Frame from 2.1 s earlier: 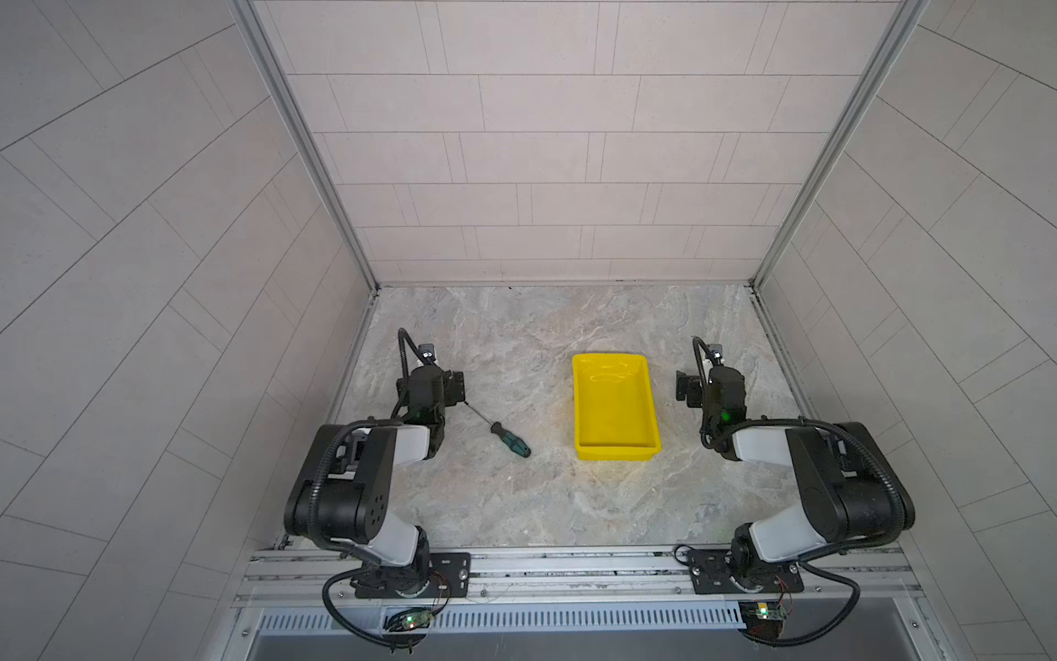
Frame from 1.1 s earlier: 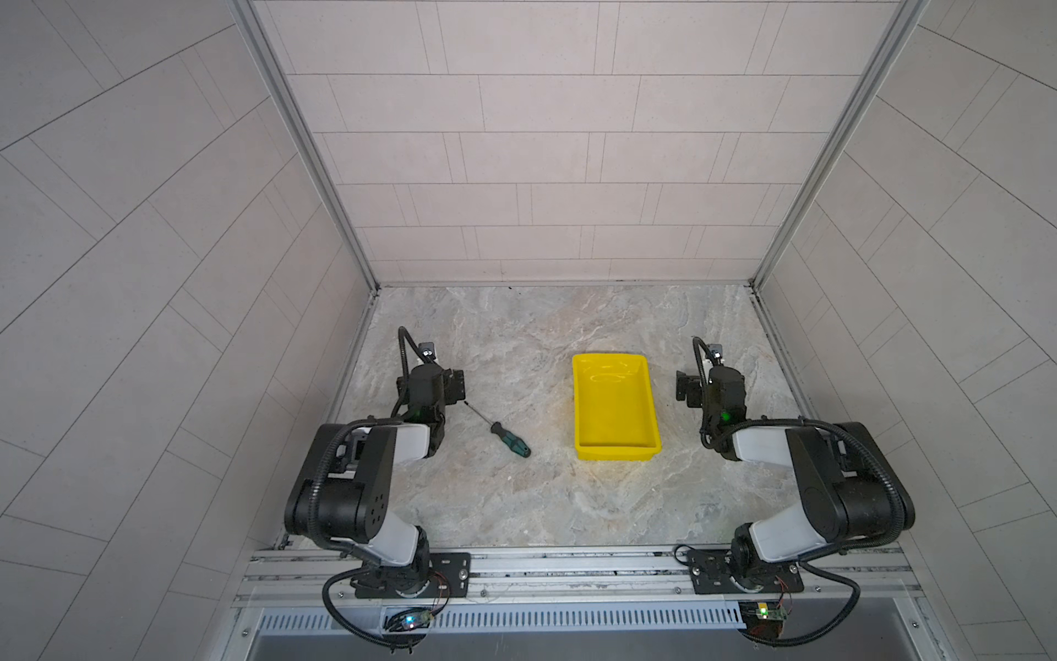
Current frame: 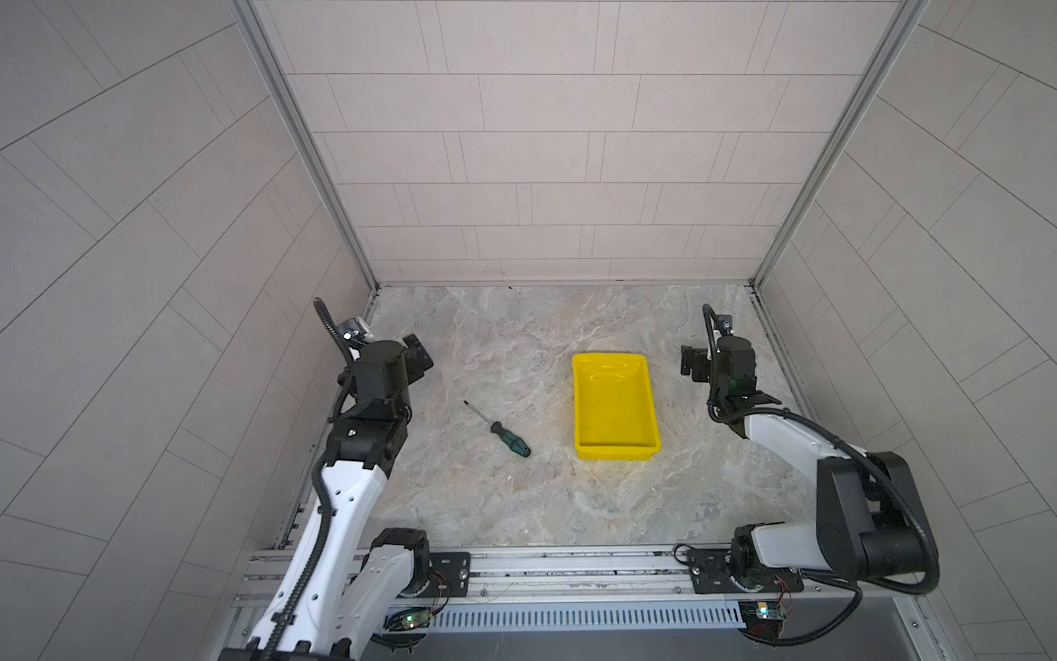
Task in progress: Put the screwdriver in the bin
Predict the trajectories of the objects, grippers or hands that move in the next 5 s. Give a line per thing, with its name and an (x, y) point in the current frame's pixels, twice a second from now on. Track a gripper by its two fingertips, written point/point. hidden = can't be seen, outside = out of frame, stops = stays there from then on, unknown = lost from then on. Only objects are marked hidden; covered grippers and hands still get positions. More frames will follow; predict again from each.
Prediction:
green-handled screwdriver: (504, 433) (504, 433) (504, 433) (504, 433) (504, 433) (504, 433) (505, 431) (507, 427) (538, 399) (606, 401) (605, 409)
left gripper: (429, 364)/(415, 337) (455, 408)/(437, 395) (488, 438)/(471, 446) (513, 430)/(495, 448) (518, 430)/(502, 448) (518, 433)/(505, 448) (518, 435)/(509, 445) (520, 432)/(510, 440) (548, 407)/(537, 412) (610, 414)/(599, 411) (605, 424)/(594, 418)
right gripper: (682, 373)/(684, 349) (699, 361)/(696, 337) (699, 379)/(692, 357) (704, 380)/(695, 361) (704, 382)/(695, 362) (703, 382)/(694, 362) (700, 383)/(689, 364) (694, 383)/(679, 367) (691, 380)/(676, 364) (681, 377)/(665, 360) (682, 372)/(667, 353)

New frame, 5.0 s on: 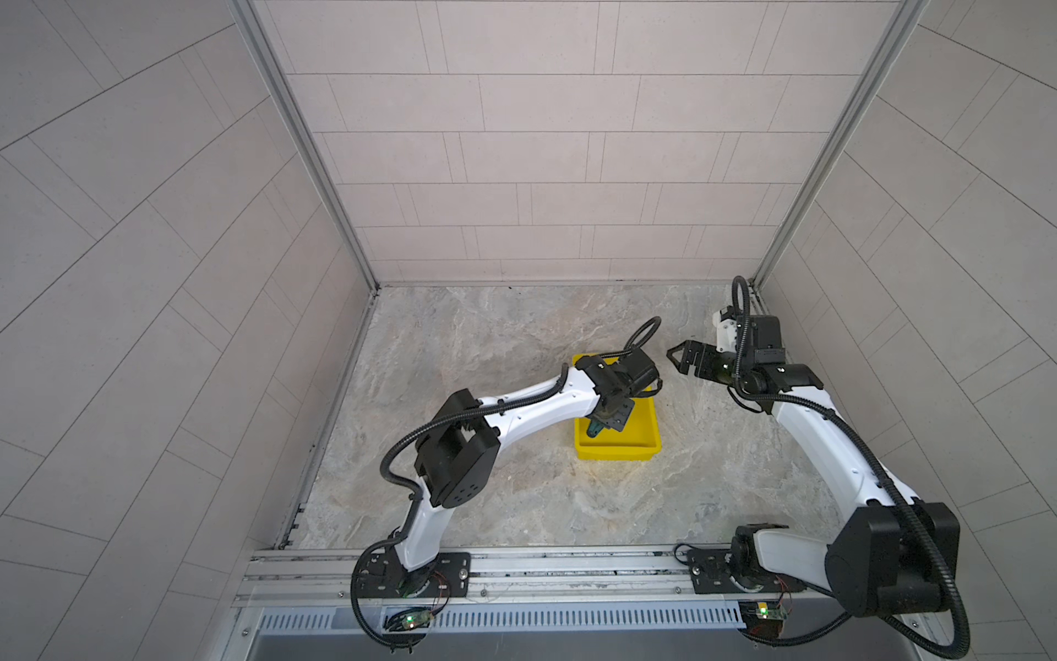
left gripper: (604, 425)/(593, 418) (603, 430)/(593, 423) (605, 430)/(592, 423) (609, 420)/(588, 409) (604, 388)/(583, 380) (507, 373)/(507, 344) (467, 360)/(467, 331) (456, 374)/(455, 346) (448, 385)/(446, 359) (449, 387)/(448, 362) (457, 390)/(456, 364)
right gripper: (682, 372)/(667, 352) (682, 372)/(667, 351) (680, 373)/(664, 353) (680, 374)/(663, 353) (676, 378)/(661, 357) (681, 380)/(669, 357) (695, 383)/(690, 357) (693, 397)/(690, 372) (689, 407)/(689, 382) (680, 402)/(680, 375) (680, 402)/(680, 375)

